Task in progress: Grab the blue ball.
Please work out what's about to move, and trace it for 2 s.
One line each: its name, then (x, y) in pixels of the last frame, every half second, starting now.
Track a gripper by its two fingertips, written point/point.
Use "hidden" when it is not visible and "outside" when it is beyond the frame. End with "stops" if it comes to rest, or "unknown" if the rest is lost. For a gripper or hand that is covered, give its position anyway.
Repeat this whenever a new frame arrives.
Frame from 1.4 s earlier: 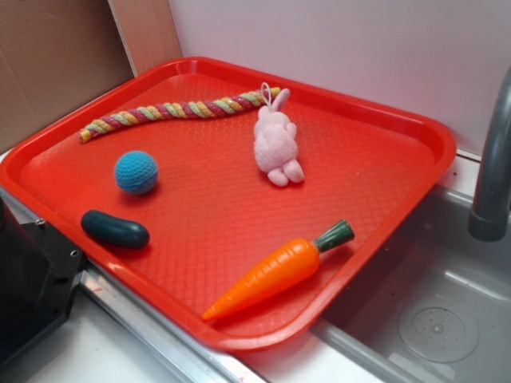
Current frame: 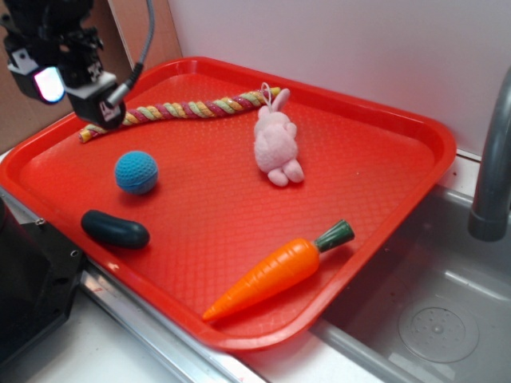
blue ball: (137, 172) (137, 172) (141, 177) (121, 133) (101, 89)
robot's right gripper: (58, 99)/(106, 116) (93, 147)/(141, 167) (118, 172)/(161, 192) (123, 181)/(152, 194) (103, 118)/(132, 122)

